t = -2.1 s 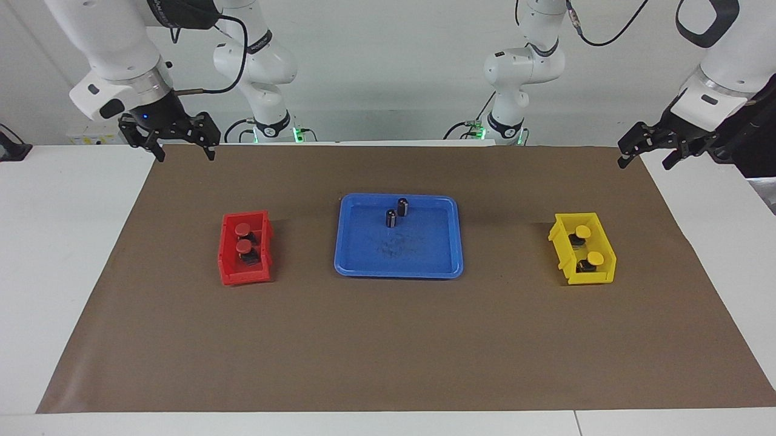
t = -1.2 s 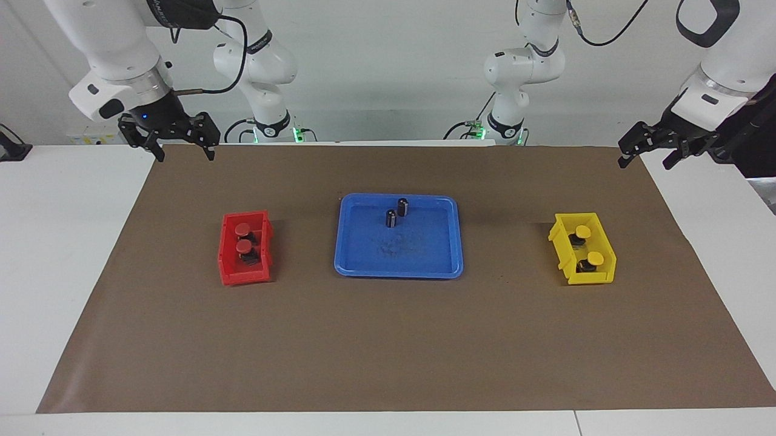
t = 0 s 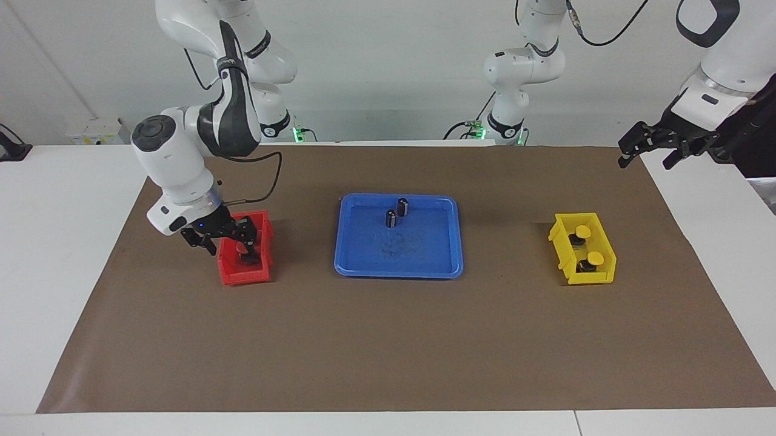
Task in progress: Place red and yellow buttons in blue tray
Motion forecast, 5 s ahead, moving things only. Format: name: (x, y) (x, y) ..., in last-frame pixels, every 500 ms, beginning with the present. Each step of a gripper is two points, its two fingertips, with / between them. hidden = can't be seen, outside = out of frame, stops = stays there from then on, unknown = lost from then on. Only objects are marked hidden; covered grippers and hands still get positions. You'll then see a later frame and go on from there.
red push button: (247, 252) (247, 252) (247, 252) (245, 251) (264, 245) (326, 236) (390, 233) stops
yellow push button: (590, 263) (590, 263) (590, 263) (590, 263) (590, 263) (590, 263) (590, 263) (590, 263) (596, 258) (614, 241) (477, 241)
robot's left gripper: (625, 164)/(666, 165) (624, 164)/(666, 165) (624, 164)/(665, 165) (622, 165)/(664, 166) (632, 181)/(674, 181) (611, 230)/(642, 229) (591, 259)/(618, 257) (585, 263)/(610, 261) (587, 265)/(600, 264) (610, 242)/(626, 239) (470, 243)/(484, 240)
robot's right gripper: (213, 251)/(248, 248) (228, 254)/(256, 251) (232, 255)/(257, 252) (238, 255)/(254, 252) (227, 243)/(243, 240) (326, 237)/(343, 236) (390, 234)/(405, 234) (389, 239)/(403, 240) (365, 237)/(394, 239) (257, 220)/(288, 217) (232, 231)/(260, 227)

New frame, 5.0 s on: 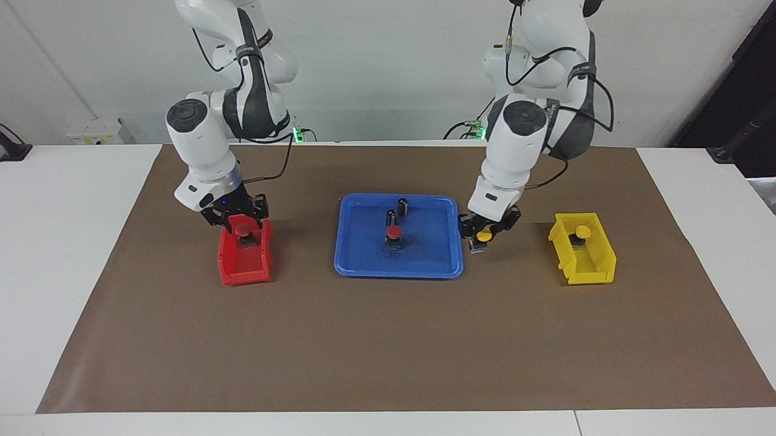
red push button: (245, 235) (245, 235) (245, 235) (240, 230) (284, 228) (357, 231) stops
yellow push button: (480, 241) (442, 238) (426, 236) stops
robot's left gripper: (474, 243)/(488, 240) (425, 237)/(438, 235) (415, 240)/(430, 238) (457, 226)/(490, 220) (558, 234)/(592, 231) (571, 232)/(605, 232) (575, 232)/(602, 232) (580, 232)/(604, 231) (578, 233)/(601, 232) (576, 235)/(598, 233) (580, 238)/(594, 237)
robot's right gripper: (231, 231)/(260, 227) (230, 235)/(257, 231) (231, 237)/(256, 233) (235, 233)/(250, 230) (260, 228)/(276, 225) (353, 232)/(368, 231) (352, 238)/(366, 237) (353, 237)/(368, 236) (306, 228)/(342, 230) (203, 187)/(244, 190) (188, 165)/(230, 168)

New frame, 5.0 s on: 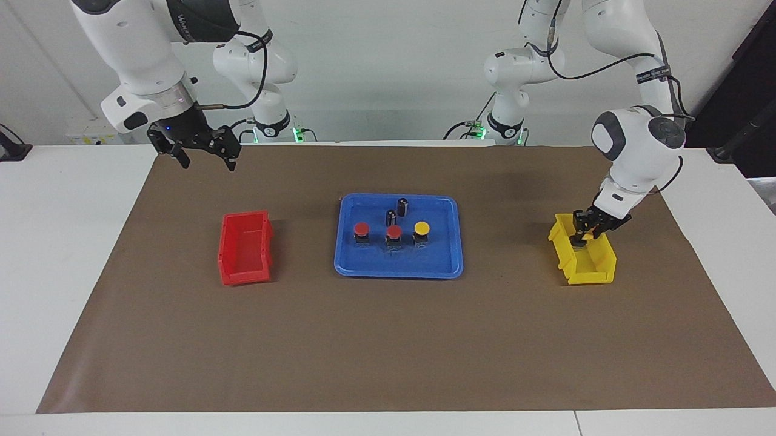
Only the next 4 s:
yellow push button: (582, 237) (533, 233) (484, 229) (444, 237) stops
robot's left gripper: (580, 238)/(594, 237) (598, 222)/(614, 219) (480, 228)/(494, 225) (438, 236)/(452, 233) (442, 234)/(455, 231) (441, 233)/(462, 228) (465, 217)/(499, 209) (532, 197)/(570, 193) (595, 175)/(635, 173)
robot's right gripper: (188, 165)/(230, 168) (163, 164)/(205, 167) (155, 162)/(197, 166) stops

